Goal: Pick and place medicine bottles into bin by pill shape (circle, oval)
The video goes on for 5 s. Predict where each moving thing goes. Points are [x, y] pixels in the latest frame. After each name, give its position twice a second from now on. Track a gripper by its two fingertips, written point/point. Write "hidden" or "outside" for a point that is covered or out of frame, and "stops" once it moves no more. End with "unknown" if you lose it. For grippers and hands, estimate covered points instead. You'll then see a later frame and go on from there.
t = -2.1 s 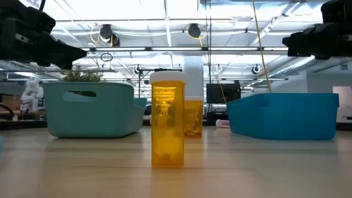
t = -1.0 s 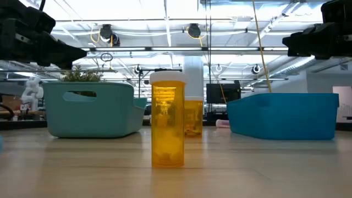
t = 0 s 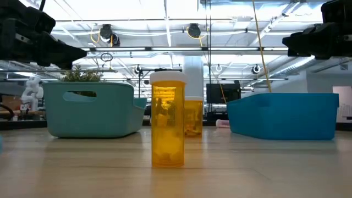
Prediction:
robot's left gripper: [86, 54]/[84, 53] [86, 54]/[84, 53] [86, 54]/[84, 53] [86, 54]/[84, 53] [86, 54]/[84, 53] [87, 54]/[86, 53] [85, 29]/[84, 29] outside outside outside outside
robot's right gripper: [286, 48]/[286, 48] [286, 48]/[286, 48] [286, 48]/[286, 48] [286, 48]/[286, 48] [286, 48]/[286, 48] [286, 48]/[286, 48] [285, 46]/[285, 46] [285, 46]/[285, 46] [283, 47]/[283, 47] [279, 49]/[279, 49] [274, 42]/[274, 42]

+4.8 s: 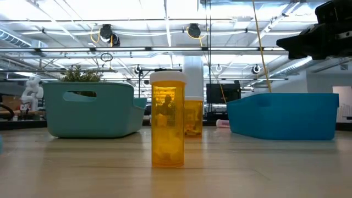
robot's left gripper: outside outside outside outside [123, 43]/[123, 43] [114, 74]/[114, 73] [113, 93]/[120, 91] [110, 95]/[120, 94] [115, 99]/[125, 99] [110, 104]/[121, 104] [112, 110]/[122, 111]
robot's right gripper: [279, 49]/[279, 49] [266, 9]/[266, 9] outside outside [227, 6]/[227, 6] [229, 32]/[229, 32] [228, 38]/[228, 38] [227, 39]/[227, 39] [224, 34]/[224, 34] stops

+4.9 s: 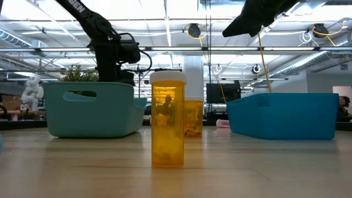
pink pill bottle: hidden hidden hidden hidden [124, 81] [124, 71] [122, 79] hidden hidden hidden hidden
robot's left gripper: [111, 111]/[120, 112] [114, 110]/[120, 111] [115, 111]/[118, 111] [115, 103]/[118, 104] [124, 79]/[127, 79] [128, 63]/[129, 63] [129, 64]/[128, 64] [115, 89]/[114, 91] [109, 103]/[109, 105] [107, 107]/[107, 109] [108, 102]/[109, 107]

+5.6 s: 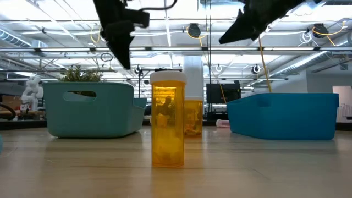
pink pill bottle: [226, 124] [226, 124] [226, 124] [226, 124] [226, 124] [224, 119] [223, 114] [221, 104] [215, 75] [209, 46] [206, 31]
robot's left gripper: [128, 67]/[130, 69] [122, 57]/[126, 58] [118, 62]/[121, 63] [119, 61]/[122, 61] [122, 60]/[125, 60] [124, 59]/[127, 59] [130, 55]/[132, 55] [135, 50]/[136, 50] [145, 39]/[145, 38] [173, 28]/[172, 22] [192, 21]/[193, 10]
robot's right gripper: [221, 44]/[221, 44] [223, 79]/[224, 78] [225, 107]/[228, 105] [228, 120]/[233, 116] [229, 128]/[233, 125] [234, 128]/[236, 126] [233, 127]/[235, 125] [226, 101]/[228, 101] [216, 66]/[217, 69] [212, 41]/[211, 45] [212, 35]/[210, 39]

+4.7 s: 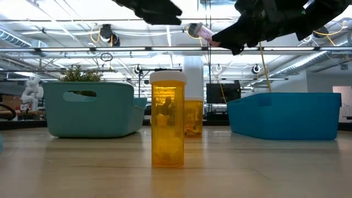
pink pill bottle: [207, 35] [206, 32] [205, 32] [205, 31] [204, 31] [204, 32] [184, 42] [140, 63] [128, 84] hidden hidden
robot's left gripper: [182, 21]/[182, 13] [195, 25]/[197, 15] [199, 26]/[202, 16] [199, 23]/[202, 16] [200, 21]/[202, 17] [199, 25]/[200, 22] [181, 33]/[181, 29] [136, 61]/[135, 58] [129, 85]/[128, 85] [128, 104]/[126, 104] [127, 105]/[125, 105]
robot's right gripper: [213, 38]/[211, 42] [212, 35]/[210, 39] [211, 37]/[209, 41] [210, 33]/[208, 36] [210, 33]/[208, 36] [210, 37]/[209, 44] [218, 58]/[215, 63] [218, 51]/[216, 57] [218, 49]/[216, 55] [216, 45]/[215, 52] [216, 45]/[215, 52]

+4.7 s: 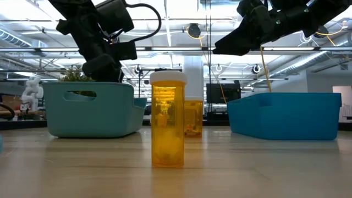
robot's left gripper: [127, 104]/[126, 105] [127, 105]/[125, 105] [130, 102]/[129, 103] [129, 93]/[124, 95] [125, 100]/[112, 106] [131, 112]/[115, 117] [132, 103]/[120, 106] [121, 106]/[126, 104] [116, 108]/[129, 106] [105, 117]/[120, 116] [107, 124]/[122, 123]

